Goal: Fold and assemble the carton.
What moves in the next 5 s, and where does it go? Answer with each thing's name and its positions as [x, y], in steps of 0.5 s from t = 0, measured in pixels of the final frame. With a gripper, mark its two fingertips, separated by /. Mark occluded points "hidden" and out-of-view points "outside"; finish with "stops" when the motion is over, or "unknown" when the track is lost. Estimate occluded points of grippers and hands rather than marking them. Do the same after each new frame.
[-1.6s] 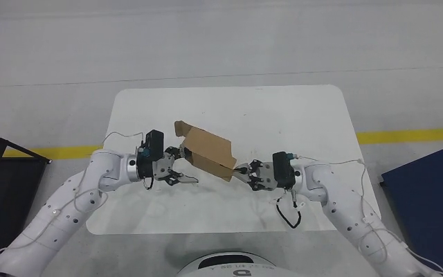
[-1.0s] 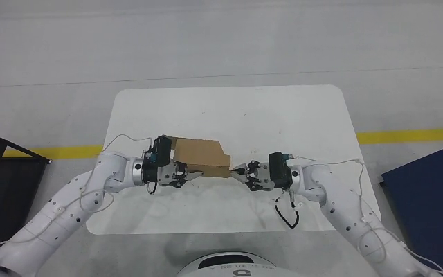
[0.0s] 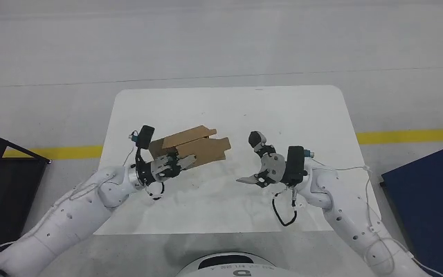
brown cardboard carton: [190, 148] [196, 147] [203, 147] [207, 149] [209, 154] [209, 162] [209, 167] [208, 162] [208, 155] [212, 153] [212, 154]
robot's left gripper: [198, 156]/[198, 156] [201, 133]/[201, 133] [206, 141]/[206, 141] [211, 152]/[211, 151] [213, 157]/[213, 157] [208, 163]/[208, 163] [211, 169]/[211, 169] [210, 168]/[210, 168] [214, 158]/[214, 158] [219, 156]/[219, 156] [217, 163]/[217, 163]
robot's right gripper: [238, 182]/[249, 134] [234, 169]/[255, 125] [240, 154]/[264, 117] [237, 156]/[261, 118] [224, 163]/[246, 124] [250, 149]/[275, 115] [237, 151]/[263, 117] [222, 165]/[243, 125] [231, 146]/[263, 115] [224, 147]/[258, 116] [252, 135]/[288, 111]

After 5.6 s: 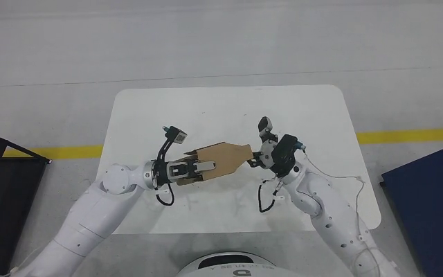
brown cardboard carton: [213, 163] [211, 161] [208, 160] [205, 161] [203, 165] [202, 167] [200, 164] [199, 171] [192, 169] [182, 141] [198, 156]
robot's left gripper: [217, 165]/[217, 165] [213, 159]/[212, 159] [214, 162]/[214, 162] [212, 162]/[212, 162] [213, 167]/[213, 167] [215, 172]/[215, 172] [204, 170]/[204, 169] [202, 168]/[202, 168] [193, 176]/[193, 176] [168, 129]/[167, 129] [194, 150]/[194, 150]
robot's right gripper: [230, 152]/[259, 118] [243, 144]/[273, 113] [243, 152]/[272, 118] [231, 158]/[257, 122] [227, 166]/[249, 126] [219, 173]/[236, 132] [245, 164]/[266, 125] [256, 171]/[275, 126] [246, 180]/[261, 132] [255, 173]/[271, 127] [236, 138]/[266, 85]

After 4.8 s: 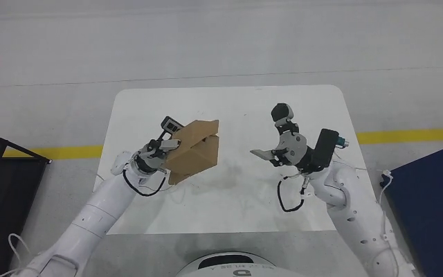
brown cardboard carton: [192, 150] [201, 160] [199, 161] [197, 161] [195, 161] [195, 160] [195, 160] [192, 159] [198, 152] [204, 150] [206, 150]
robot's left gripper: [183, 143]/[182, 143] [193, 151]/[193, 151] [194, 154]/[194, 153] [192, 153]/[192, 153] [194, 154]/[193, 153] [189, 151]/[189, 151] [189, 152]/[189, 152] [205, 166]/[206, 166] [202, 159]/[202, 159] [206, 145]/[239, 157] [196, 121]/[227, 124]
robot's right gripper: [251, 154]/[275, 105] [221, 135]/[252, 82] [216, 155]/[239, 101] [216, 158]/[237, 104] [204, 157]/[223, 104] [222, 153]/[245, 100] [229, 152]/[256, 97] [271, 146]/[302, 110] [286, 150]/[315, 120] [280, 152]/[308, 120] [245, 157]/[270, 120]

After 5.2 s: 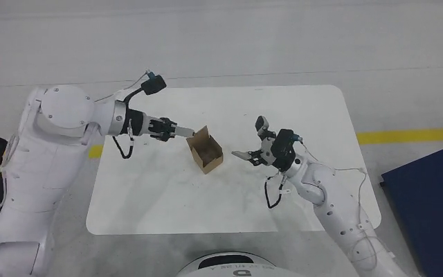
brown cardboard carton: [206, 150] [206, 150] [203, 154] [204, 161] [217, 163] [221, 164] [221, 164] [222, 164] [226, 164] stops
robot's left gripper: [170, 131]/[195, 134] [158, 178]/[183, 184] [159, 160]/[188, 163] [162, 154]/[190, 156] [182, 153]/[210, 159] [188, 149]/[214, 155] [187, 150]/[209, 156] [189, 163]/[203, 167] [203, 161]/[216, 165] [209, 165]/[220, 169] [209, 161]/[225, 166]
robot's right gripper: [232, 154]/[255, 118] [219, 167]/[236, 131] [205, 176]/[219, 142] [215, 193]/[222, 153] [223, 169]/[244, 138] [235, 165]/[256, 132] [243, 166]/[264, 136] [231, 170]/[253, 144] [228, 181]/[246, 154] [230, 185]/[246, 158] [228, 188]/[244, 159]

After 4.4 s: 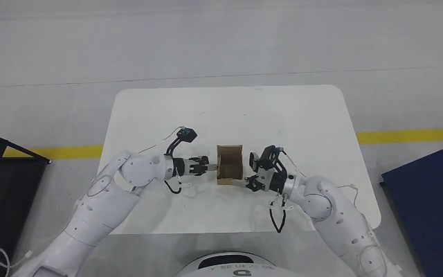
robot's left gripper: [208, 164]/[219, 168] [210, 160]/[225, 165] [214, 165]/[227, 170] [219, 167]/[219, 167] [211, 161]/[218, 164] [196, 155]/[211, 151] [209, 159]/[216, 152] [216, 161]/[222, 154] [213, 155]/[216, 148] [208, 151]/[208, 144] [203, 147]/[200, 141]
robot's right gripper: [231, 184]/[247, 156] [228, 187]/[244, 159] [225, 193]/[239, 163] [223, 196]/[237, 165] [235, 181]/[253, 150] [241, 166]/[260, 146] [235, 165]/[256, 148] [229, 169]/[250, 153] [231, 170]/[243, 161] [237, 167]/[241, 164] [234, 155]/[235, 153]

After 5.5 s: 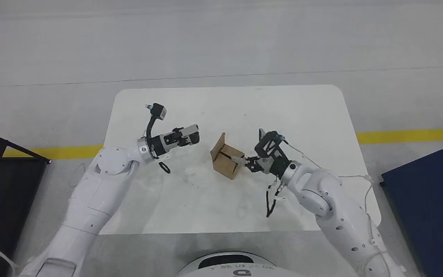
robot's left gripper: [198, 134]/[198, 127] [221, 133]/[226, 128] [227, 143]/[237, 139] [228, 147]/[241, 144] [226, 148]/[240, 145] [226, 149]/[240, 146] [227, 148]/[240, 144] [218, 138]/[226, 130] [212, 137]/[219, 128] [212, 142]/[221, 134] [212, 143]/[222, 136]
robot's right gripper: [231, 161]/[257, 132] [244, 169]/[269, 144] [232, 169]/[256, 142] [240, 176]/[261, 144] [235, 165]/[256, 139] [237, 160]/[251, 142] [237, 159]/[252, 141] [234, 169]/[247, 148] [228, 170]/[237, 153] [220, 169]/[230, 151] [217, 168]/[227, 151]

